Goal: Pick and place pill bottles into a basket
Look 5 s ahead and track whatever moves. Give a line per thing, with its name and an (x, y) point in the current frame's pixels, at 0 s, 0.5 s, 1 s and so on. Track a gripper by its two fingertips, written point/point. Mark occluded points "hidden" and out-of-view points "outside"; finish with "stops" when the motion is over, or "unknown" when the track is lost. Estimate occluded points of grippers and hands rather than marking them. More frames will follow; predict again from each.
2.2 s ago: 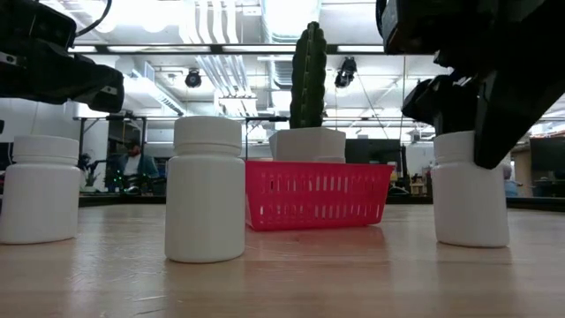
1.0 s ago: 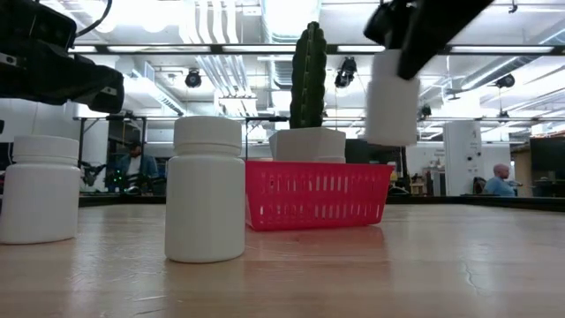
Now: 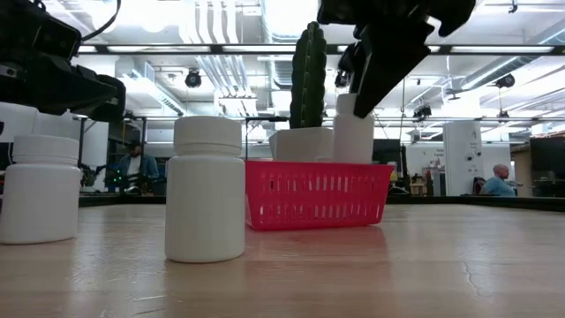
white pill bottle: (353, 132) (346, 135) (359, 159) (362, 174) (362, 174) (360, 174) (360, 178) (362, 184) stops
robot's right gripper: (359, 116)/(352, 120) (352, 120)/(346, 124) (365, 142)/(357, 144) (369, 155)/(360, 158) (369, 156)/(360, 158) (370, 156)/(360, 158) (365, 156)/(356, 159) (370, 166)/(361, 169) stops

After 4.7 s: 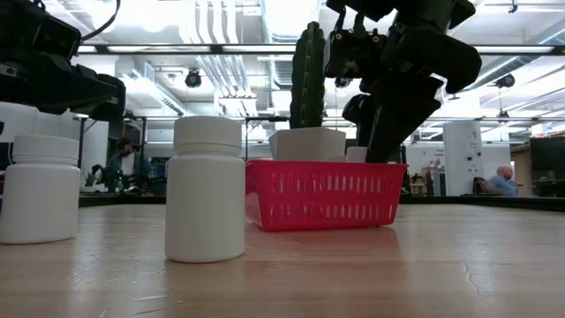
robot's right gripper: (370, 166)/(360, 170) (370, 166)/(359, 170) (369, 165)/(359, 169) (352, 145)/(343, 152) (343, 125)/(334, 135) (349, 68)/(333, 87) (396, 139)/(387, 142) (431, 121)/(430, 121) (449, 52)/(449, 52) (452, 21)/(452, 21) (470, 18)/(470, 18)

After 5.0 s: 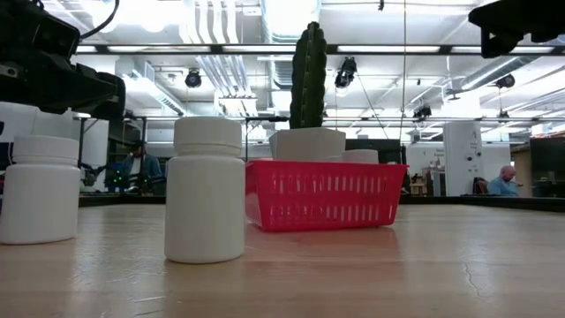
robot's left gripper: (109, 100)/(109, 100) (109, 100)/(109, 100) (109, 99)/(109, 99) (129, 97)/(128, 97) (149, 115)/(134, 111) (164, 107)/(152, 104) (176, 121)/(170, 125) (200, 104)/(197, 104) (209, 136)/(207, 136) (225, 153)/(224, 156) (232, 162)/(232, 165)
robot's right gripper: (470, 18)/(470, 18) (503, 28)/(503, 28) (505, 67)/(505, 67) (499, 73)/(499, 73) (497, 94)/(497, 94) (494, 105)/(494, 105) stops

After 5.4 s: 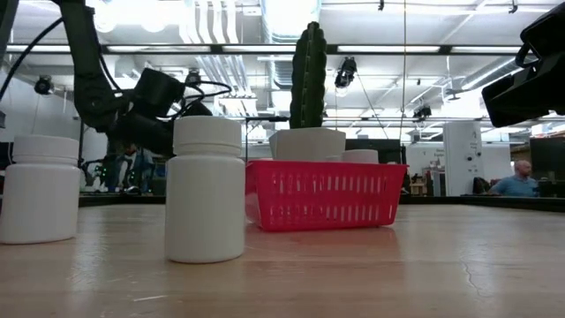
white pill bottle: hidden hidden hidden hidden hidden (241, 97) (278, 114) (303, 134) (301, 148) (300, 155) (301, 157)
robot's left gripper: (240, 167)/(240, 170) (247, 177)/(247, 181) (247, 176)/(248, 178) (247, 175)/(247, 175) (247, 118)/(242, 114) (251, 78)/(241, 72) (293, 100)/(283, 94) (317, 120)/(308, 116) (315, 134)/(306, 132) stops

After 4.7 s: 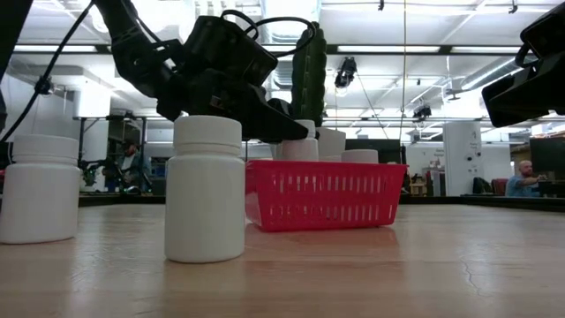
white pill bottle: (300, 155) (301, 158) (302, 161) (306, 174) (311, 187) stops
robot's left gripper: (315, 137)/(306, 136) (314, 135)/(306, 134) (318, 143)/(310, 143) (327, 163)/(319, 165) (327, 167)/(320, 170) (327, 167)/(321, 170) (328, 160)/(322, 164) (329, 154)/(323, 157) (326, 127)/(320, 128) (318, 114)/(311, 111) (309, 119)/(309, 119)

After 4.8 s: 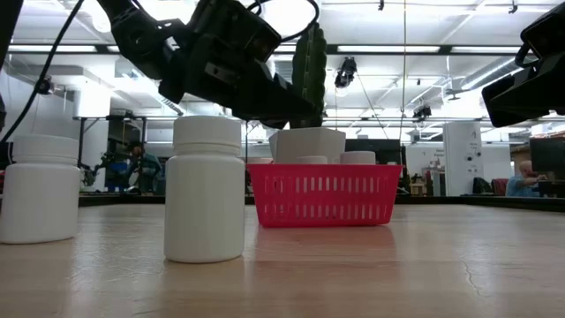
robot's left gripper: (312, 112)/(312, 111) (309, 142)/(309, 142) (310, 154)/(310, 154) (316, 171)/(316, 171) (317, 172)/(316, 172) (313, 170)/(313, 170) (309, 155)/(309, 155) (306, 160)/(306, 160) (300, 168)/(300, 168) (300, 168)/(300, 168) (299, 186)/(299, 186)

